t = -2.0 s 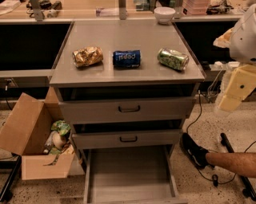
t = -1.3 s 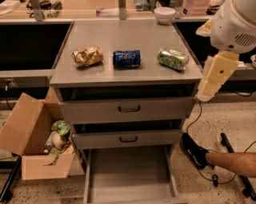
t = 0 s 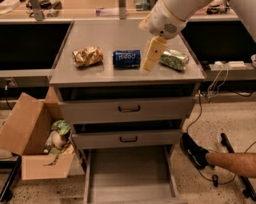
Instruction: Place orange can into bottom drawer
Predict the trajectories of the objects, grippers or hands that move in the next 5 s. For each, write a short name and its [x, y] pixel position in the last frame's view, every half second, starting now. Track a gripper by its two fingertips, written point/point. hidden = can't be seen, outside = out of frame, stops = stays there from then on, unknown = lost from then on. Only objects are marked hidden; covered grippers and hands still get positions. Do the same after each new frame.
robot gripper: [144, 74]/[146, 53] [130, 67]/[133, 47] [116, 64]/[118, 45] [105, 64]/[108, 46] [98, 63]/[101, 46] [94, 63]/[96, 46] [90, 65]/[92, 48] [90, 67]/[91, 50] [88, 66]/[89, 51] [86, 65]/[86, 52] [87, 64]/[86, 51]

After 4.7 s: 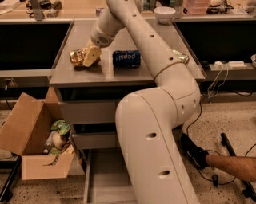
orange can: [85, 57] [86, 55] [88, 54] [89, 57] [89, 68] [88, 78] [92, 99] [96, 118] [98, 122] [106, 134] [110, 141]
robot gripper: [86, 65]/[86, 52] [88, 64]/[87, 51] [89, 63]/[88, 50] [90, 67]/[89, 52] [90, 78]/[88, 62] [90, 88]/[88, 73] [94, 109]/[91, 93] [98, 128]/[95, 111] [100, 132]/[97, 116] [108, 143]/[105, 128] [111, 149]/[108, 134]

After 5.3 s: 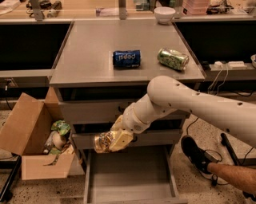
orange can: [111, 141] [116, 146] [119, 151] [121, 156] [126, 164] [129, 171] [131, 177] [131, 178] [130, 181] [129, 182] [129, 183]
robot gripper: [112, 149]/[109, 135] [117, 153]/[114, 140] [120, 157]/[117, 145] [122, 163]/[119, 151] [127, 171]/[124, 159] [130, 178]/[127, 166] [132, 183]/[129, 172] [131, 184]/[129, 173] [130, 186]/[128, 176] [129, 187]/[127, 178] [129, 188]/[128, 178]

